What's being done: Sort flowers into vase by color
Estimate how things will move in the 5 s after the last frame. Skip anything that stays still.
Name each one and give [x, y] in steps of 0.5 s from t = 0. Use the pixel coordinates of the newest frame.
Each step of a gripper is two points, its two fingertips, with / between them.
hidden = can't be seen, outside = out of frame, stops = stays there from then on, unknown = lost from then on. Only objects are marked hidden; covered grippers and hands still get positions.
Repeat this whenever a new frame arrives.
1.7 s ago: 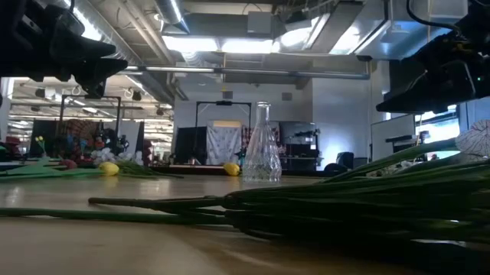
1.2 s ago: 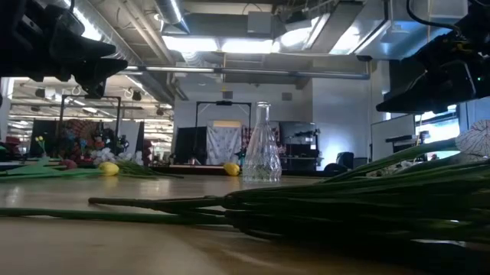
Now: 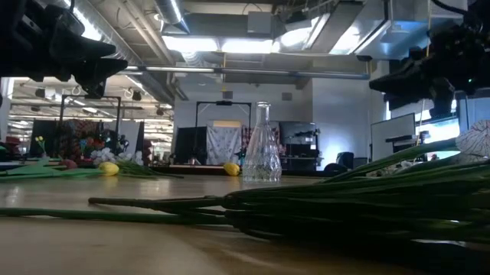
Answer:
pale pink flower bunch: [387, 170] [387, 170] [387, 170] [387, 170] [387, 170] [383, 166] [337, 112] [288, 25] [268, 7] stops
robot's left gripper: [126, 64]/[115, 52] [126, 64]/[115, 52] [126, 64]/[115, 52] [126, 64]/[115, 52] [126, 33]/[114, 15] outside outside outside outside outside outside
robot's right gripper: [368, 86]/[368, 86] [366, 83]/[366, 83] [360, 118]/[360, 118] [345, 129]/[357, 138] [372, 157]/[393, 162] [384, 175]/[398, 177] [332, 129]/[333, 129] [257, 22]/[257, 23] outside outside outside

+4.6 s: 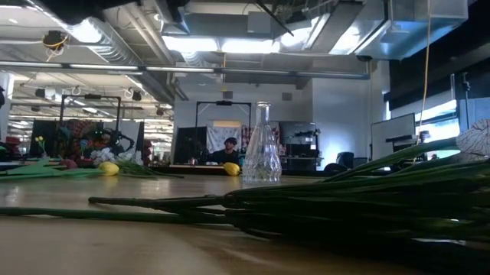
pale pink flower bunch: [268, 11] [272, 9] [264, 11] [259, 17] [254, 23] [255, 31] [253, 15] [256, 18] [261, 45] [266, 73] [261, 74]
robot's left gripper: outside outside outside outside [259, 12]/[259, 12] [260, 1]/[260, 0] outside outside [263, 8]/[264, 7] [258, 38]/[262, 26] [198, 47]/[201, 33]
robot's right gripper: outside outside outside outside outside outside outside outside outside outside outside/[336, 2]

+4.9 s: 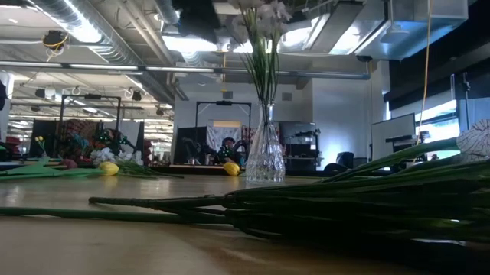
pale pink flower bunch: [262, 74] [260, 75] [259, 75] [259, 75] [259, 75] [259, 75] [259, 75] [259, 75] [260, 78] [261, 83] [259, 86]
white flower bunch: [129, 164] [129, 164] [129, 164] [129, 164] [137, 157] [163, 121] [196, 67] [230, 14] [262, 23] [268, 31] [269, 32]
robot's left gripper: [215, 42]/[217, 29] [135, 88]/[150, 87] [120, 140]/[136, 138] [123, 170]/[138, 167] [134, 173]/[137, 172] [181, 79]/[181, 78] outside outside outside outside outside
robot's right gripper: outside outside/[358, 6] outside outside/[336, 8] [326, 7]/[328, 18] [328, 1]/[327, 13] outside outside stops

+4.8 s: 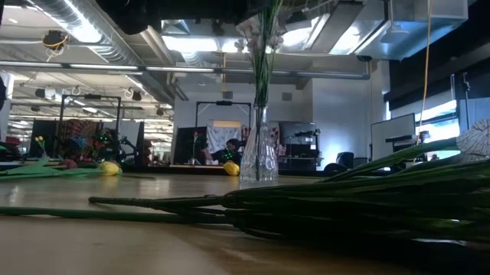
clear glass vase: [260, 147] [259, 147] [259, 147] [258, 147] [257, 146] [255, 146] [252, 146] [246, 145] [244, 145] [239, 145] [239, 145]
pale pink flower bunch: [260, 86] [259, 86] [257, 87] [256, 87] [255, 88] [253, 86] [250, 88] [245, 90] [240, 93] [236, 88] [236, 83]
white flower bunch: [268, 32] [271, 31] [273, 30] [276, 29] [273, 29] [269, 30] [268, 37] [265, 54] [262, 71] [257, 75] [258, 75]
robot's left gripper: [273, 1]/[274, 0] outside outside [284, 3]/[285, 2] [276, 5]/[277, 5] [276, 0]/outside [275, 9]/[275, 9] [263, 42]/[270, 39] [250, 64]/[261, 60] [242, 74]/[258, 64] outside
robot's right gripper: outside outside outside outside outside outside outside outside/[326, 3] outside/[331, 9] [349, 5]/[343, 15] outside/[345, 12]

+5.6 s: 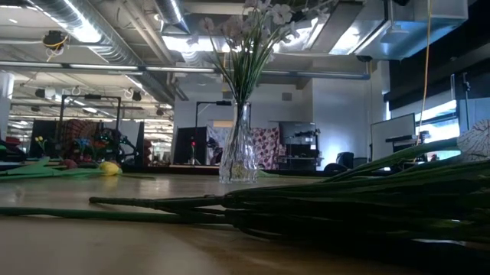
white flower bunch with dark green leaves: [364, 200] [364, 200] [366, 200] [360, 177] [371, 107] hidden hidden hidden hidden [253, 4] [250, 4]
dark red tulip: [264, 212] [264, 212] [264, 212] [268, 209] [278, 206] [284, 208] stops
robot's left gripper: outside [237, 106]/[218, 68] [327, 188]/[335, 194] [302, 236]/[299, 252] outside outside outside outside outside outside outside
robot's right gripper: outside outside/[424, 5] outside/[426, 17] outside/[419, 19] outside outside outside outside outside outside outside

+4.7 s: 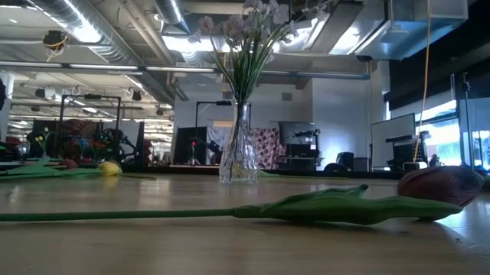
clear glass vase: [239, 145] [239, 145] [239, 145] [239, 145] [239, 145] [244, 144] [247, 145] [248, 145] [248, 145] [264, 147] [273, 148]
pale pink flower bunch: [236, 82] [236, 82] [236, 82] [236, 82] [236, 82] [244, 81] [248, 80] [248, 81] [249, 82] [264, 91] [271, 93]
white flower bunch: [258, 75] [258, 75] [258, 75] [258, 75] [258, 75] [260, 76] [260, 76] [260, 77] [262, 78] [274, 87] [281, 89]
white flower bunch with dark green leaves: [253, 4] [248, 4] [243, 6] [230, 15] [218, 25] [226, 21] [222, 16] [226, 19] [234, 31] [249, 47] [254, 53]
robot's left gripper: outside outside outside [170, 18]/[170, 18] [207, 10]/[207, 10] outside outside outside [240, 20]/[240, 20] [255, 42]/[255, 42] [256, 47]/[256, 46]

